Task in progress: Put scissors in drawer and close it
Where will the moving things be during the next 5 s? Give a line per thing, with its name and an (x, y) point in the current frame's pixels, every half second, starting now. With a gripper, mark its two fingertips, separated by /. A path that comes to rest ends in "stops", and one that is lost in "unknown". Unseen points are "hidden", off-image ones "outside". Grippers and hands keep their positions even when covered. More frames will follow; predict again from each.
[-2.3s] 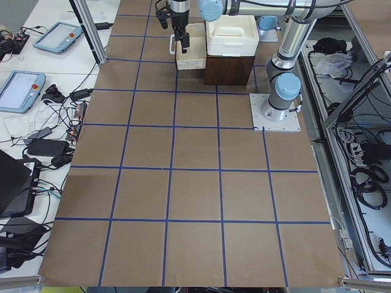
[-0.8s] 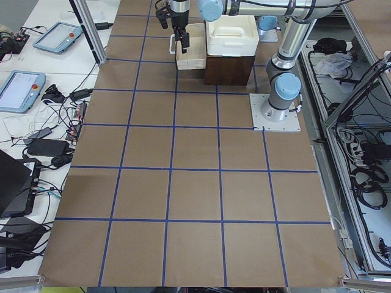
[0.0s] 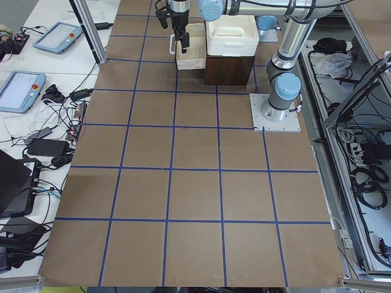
robot's right gripper: outside outside outside outside outside outside outside (168, 2)/outside (168, 5)/(157, 3) (167, 7)/(157, 5) (166, 8)/(158, 6)

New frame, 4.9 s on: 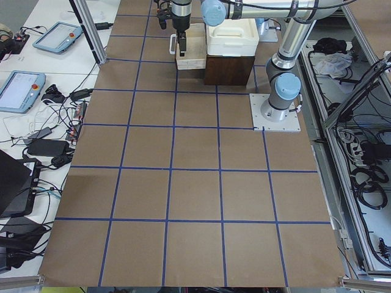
robot's right gripper: (167, 8)/(158, 6) (164, 7)/(160, 6) (163, 2)/(159, 1) outside outside (175, 7)/(169, 7) (182, 20)/(177, 20) (189, 32)/(183, 32) (193, 39)/(188, 39) (194, 41)/(189, 41) (194, 38)/(186, 38)

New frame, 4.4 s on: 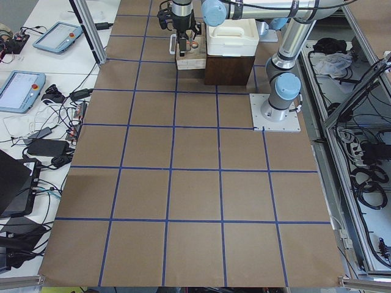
robot's left gripper: (182, 57)/(180, 45) (182, 57)/(180, 45) (180, 57)/(178, 45) (170, 56)/(168, 44) (164, 51)/(163, 40) (160, 47)/(158, 37) (165, 51)/(162, 41) (170, 52)/(167, 43) (172, 52)/(170, 42) stops
robot's right gripper: (194, 41)/(189, 41) (195, 40)/(188, 40) (190, 24)/(178, 20) outside outside outside outside outside stops

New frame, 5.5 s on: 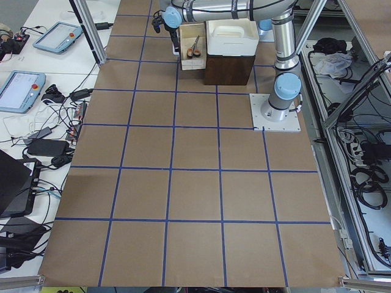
orange-handled scissors: (194, 48) (197, 48) (199, 47) stops
wooden drawer with white handle: (195, 46) (198, 46) (200, 45) stops
robot's left gripper: (178, 52)/(175, 43) (182, 52)/(178, 43) (186, 53)/(182, 45) (186, 53)/(182, 45) (184, 52)/(180, 44) (176, 52)/(172, 43) (176, 55)/(172, 46) (179, 56)/(174, 47) (182, 54)/(177, 47) (184, 54)/(178, 46) (186, 53)/(180, 46)

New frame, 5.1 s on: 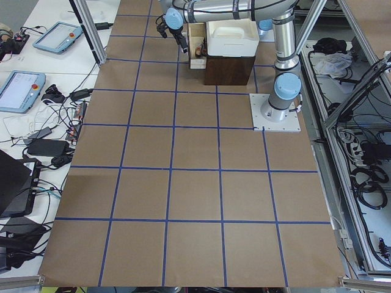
wooden drawer with white handle: (203, 46) (205, 46) (208, 46) (212, 46) (215, 46) stops
robot's left gripper: (187, 53)/(180, 46) (189, 54)/(182, 47) (191, 54)/(185, 47) (196, 54)/(189, 48) (200, 54)/(192, 49) (204, 51)/(195, 46) (206, 50)/(197, 46) (203, 51)/(194, 46) (185, 51)/(181, 41) (172, 51)/(171, 39) (175, 53)/(175, 42)

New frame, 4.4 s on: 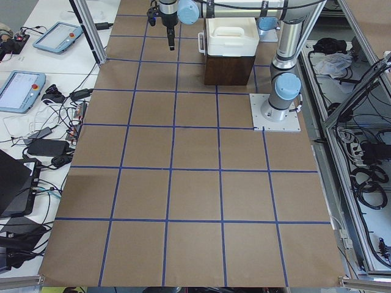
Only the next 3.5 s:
robot's left gripper: (173, 50)/(172, 38) (173, 52)/(173, 41) (182, 52)/(181, 40) stops

